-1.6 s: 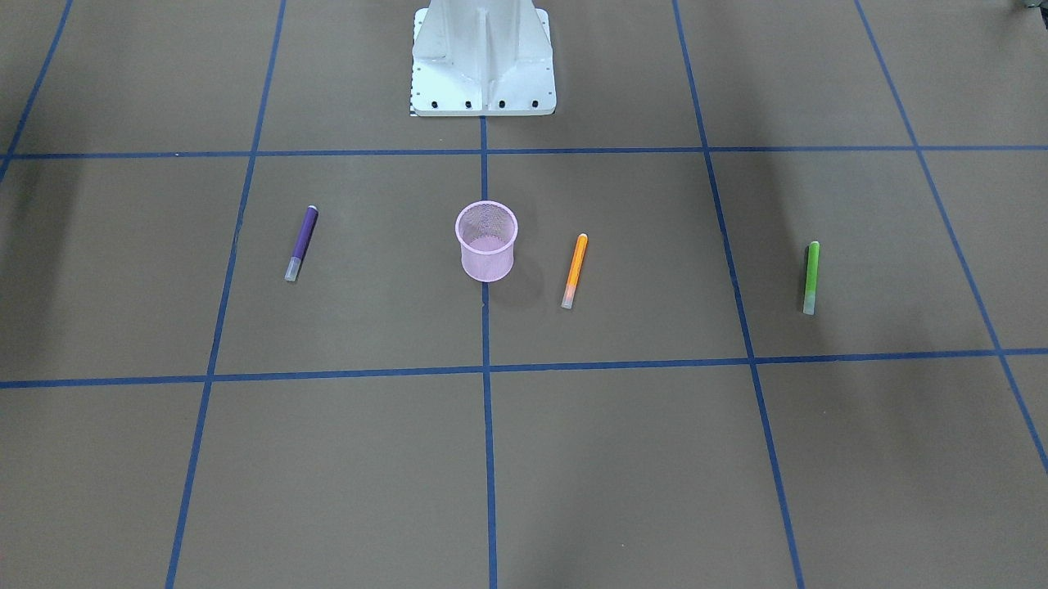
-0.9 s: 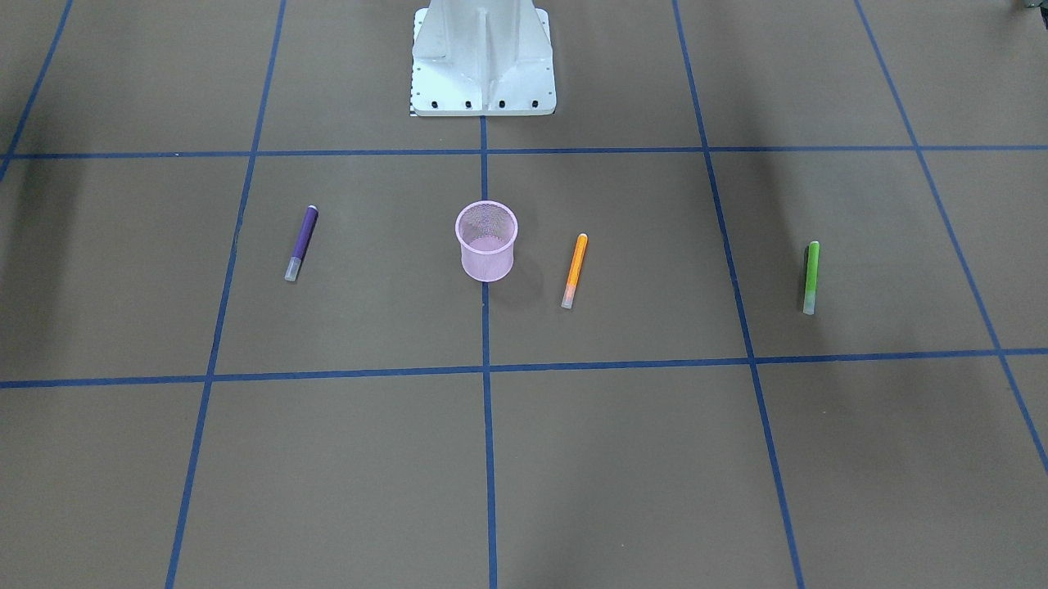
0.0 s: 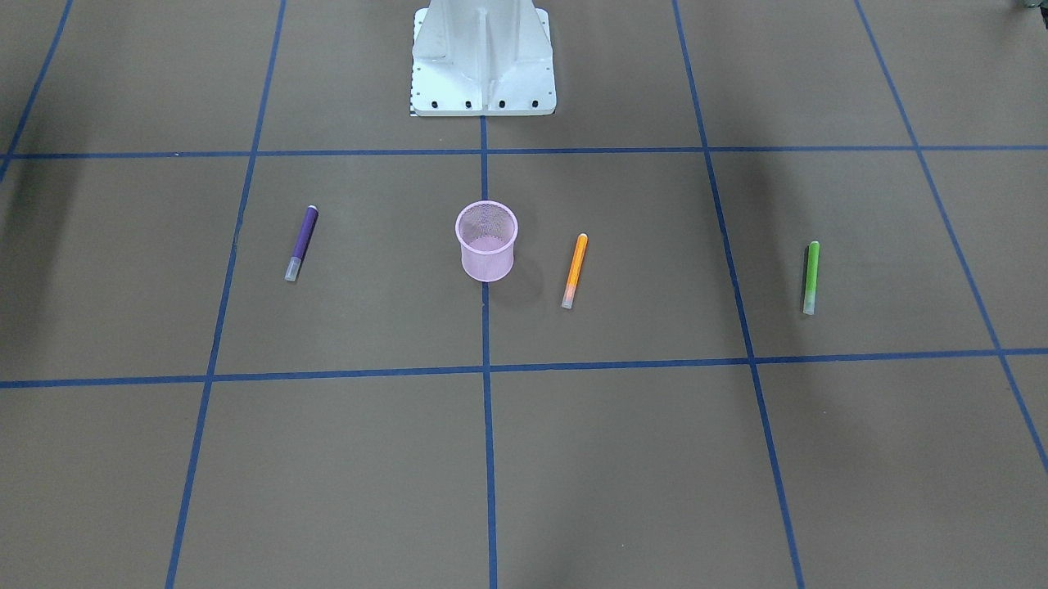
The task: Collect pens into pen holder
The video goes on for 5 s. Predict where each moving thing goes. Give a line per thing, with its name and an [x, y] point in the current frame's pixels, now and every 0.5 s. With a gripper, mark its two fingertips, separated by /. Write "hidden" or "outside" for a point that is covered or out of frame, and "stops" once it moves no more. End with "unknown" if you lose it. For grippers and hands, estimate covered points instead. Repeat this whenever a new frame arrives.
robot's right gripper: outside outside outside outside outside outside outside outside outside outside [30, 333]/[14, 340]

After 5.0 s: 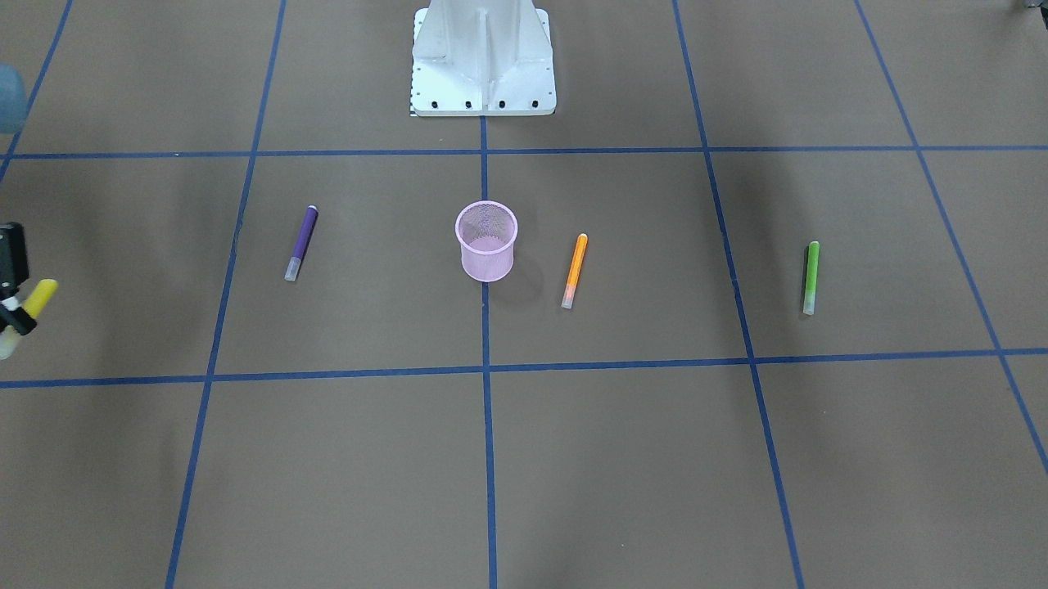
yellow pen: [25, 319] [174, 283] [324, 247] [468, 213] [472, 221] [476, 230] [480, 237] stops
robot's left gripper: outside outside outside outside outside outside outside/[1010, 252] [962, 296]/[900, 275] [861, 315]/[807, 299] [827, 318]/[783, 304] [814, 315]/[789, 307]
robot's right gripper: [21, 334]/[5, 341] [267, 305]/[253, 312] [443, 252]/[431, 258] [477, 220]/[466, 225] [486, 222]/[474, 227] [510, 206]/[461, 227] [506, 245]/[442, 271] [384, 326]/[311, 343] [206, 346]/[125, 365] [163, 346]/[81, 366] [162, 346]/[79, 366]

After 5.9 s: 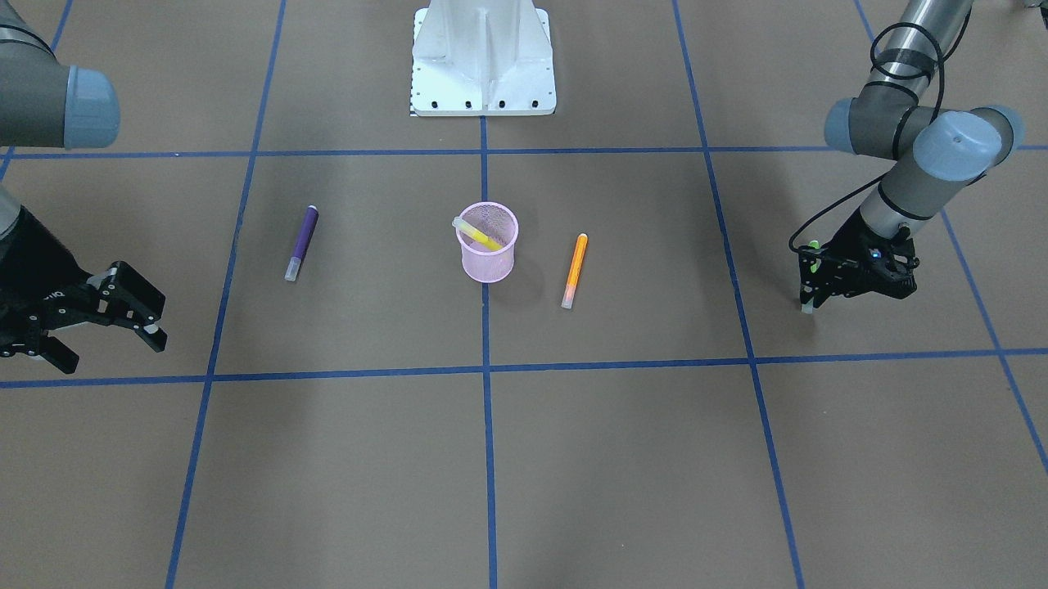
green pen: [811, 276] [799, 274] [775, 268] [650, 241] [538, 215] [483, 204] [482, 219] [482, 234] stops
robot's left gripper: [810, 304]/[802, 301] [807, 301]/[798, 298] [779, 300]/[770, 296] [674, 290]/[664, 282] [520, 217]/[512, 208] [472, 209]/[464, 200] [476, 231]/[468, 222] [491, 241]/[458, 204] [499, 242]/[454, 194] [556, 249]/[502, 211] [669, 255]/[605, 223]
robot's right gripper: [161, 346]/[79, 367] [161, 346]/[79, 367] [162, 346]/[80, 366] [161, 346]/[78, 367] [160, 348]/[76, 369] [160, 349]/[77, 370] [160, 349]/[77, 371] [161, 349]/[77, 370] [160, 348]/[77, 369] [175, 328]/[96, 345] [265, 287]/[198, 290]

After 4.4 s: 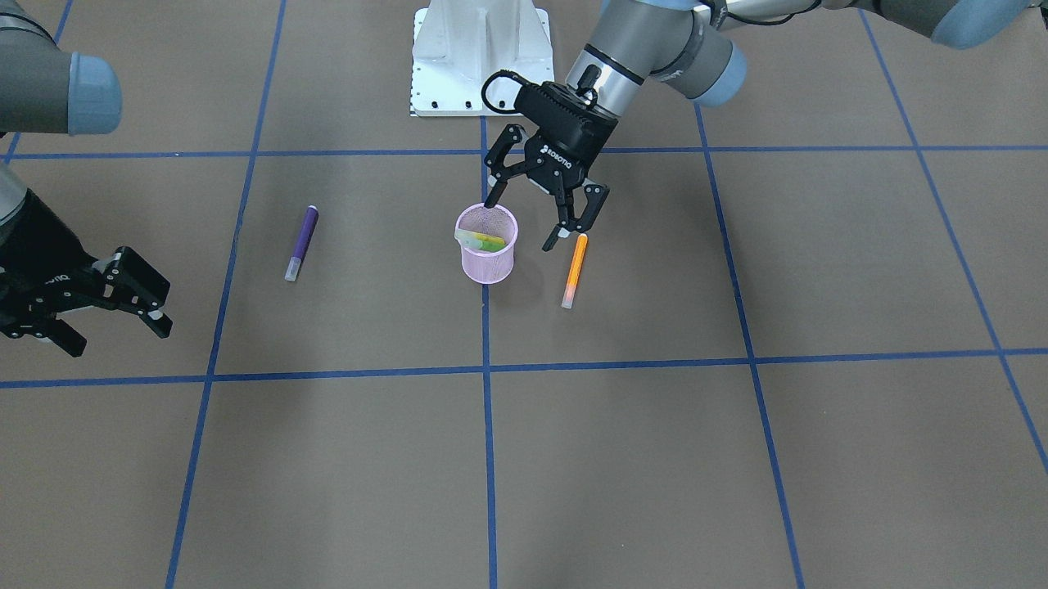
purple pen: [301, 244] [301, 244] [301, 244] [301, 244] [301, 244] [301, 245] [306, 244] [361, 232] [416, 220] [458, 218] [476, 221]
robot's left gripper: [544, 249]/[492, 209] [658, 254]/[595, 222] [708, 252]/[639, 223] [708, 248]/[638, 219] [704, 247]/[635, 218] [704, 247]/[635, 218] [705, 249]/[636, 220] [705, 253]/[637, 224] [707, 261]/[639, 234] stops
robot's right gripper: [168, 332]/[87, 350] [260, 293]/[192, 297] [295, 259]/[236, 255] [316, 258]/[268, 253] [310, 259]/[282, 255] [302, 258]/[292, 257] [304, 264]/[295, 263] [347, 283]/[336, 283] [423, 241]/[411, 242] [467, 224]/[456, 225] [492, 222]/[452, 225]

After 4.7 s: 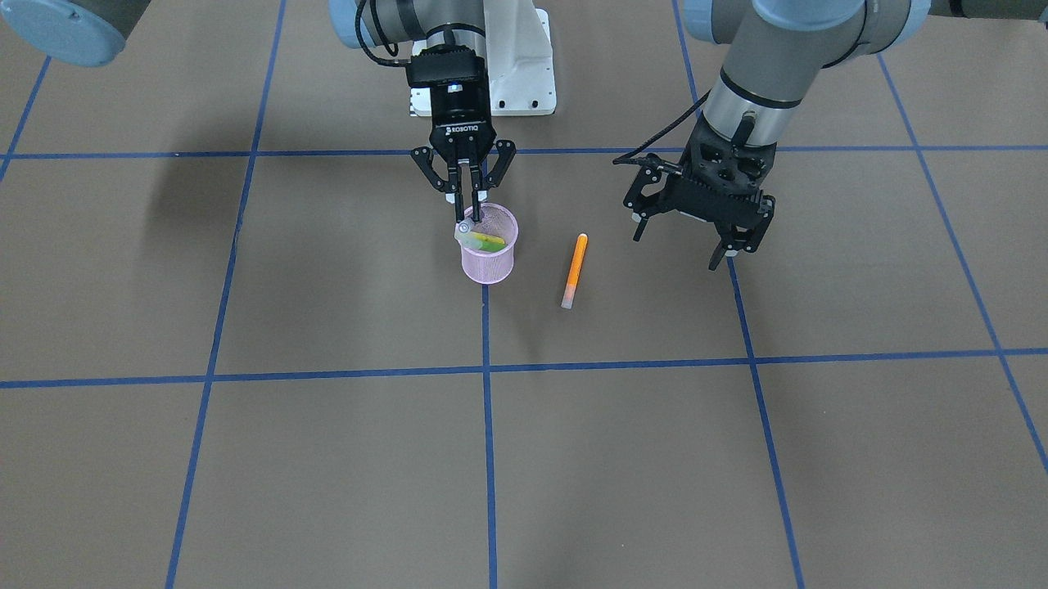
orange pen: [575, 270] [575, 270] [575, 270] [575, 270] [575, 270] [574, 270] [573, 270] [571, 270] [556, 257] [537, 245] [496, 240]
robot's left gripper: [708, 265]/[640, 238] [707, 265]/[640, 238] [687, 259]/[622, 233] [645, 266]/[585, 247] [616, 293]/[561, 274] [593, 290]/[546, 274] [583, 283]/[547, 272] [578, 284]/[552, 275] [565, 279]/[556, 276] [538, 255]/[528, 249] [489, 249]/[480, 241]
robot's right gripper: [475, 226]/[462, 227] [508, 211]/[447, 217] [480, 252]/[413, 255] [362, 306]/[287, 307] [208, 323]/[124, 335] [181, 323]/[96, 336] stops

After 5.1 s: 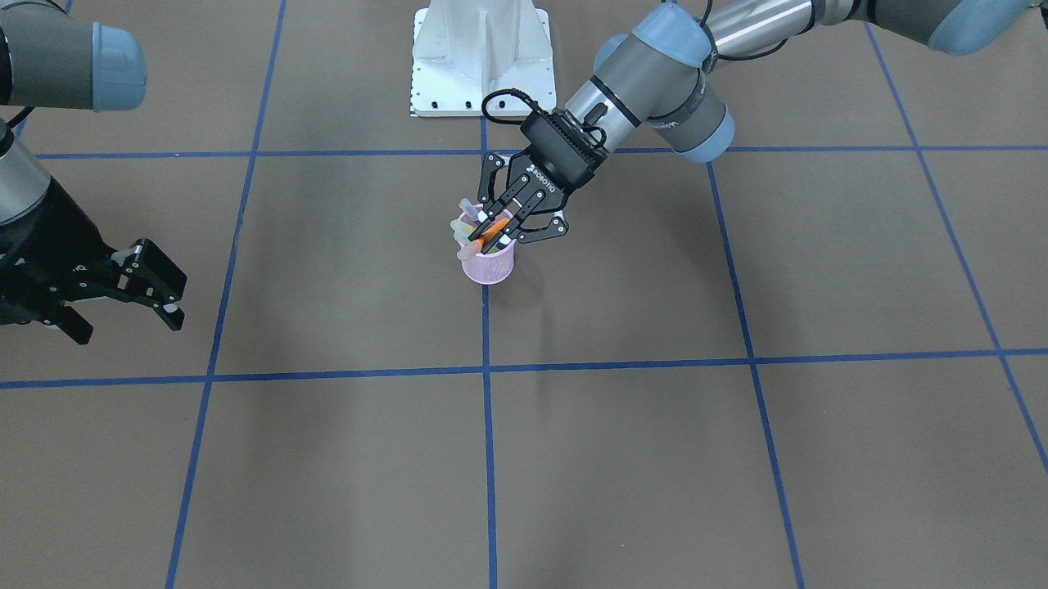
robot's left gripper: [482, 250]/[473, 241] [466, 244]/[459, 235] [473, 247]/[450, 219] [486, 252]/[445, 203] [548, 296]/[498, 253] [728, 327]/[666, 291] [971, 317]/[899, 280] outside outside outside outside
robot's right gripper: [178, 324]/[93, 337] [178, 325]/[92, 337] [178, 325]/[93, 338] [173, 325]/[87, 339] [100, 330]/[8, 348] outside outside outside stops

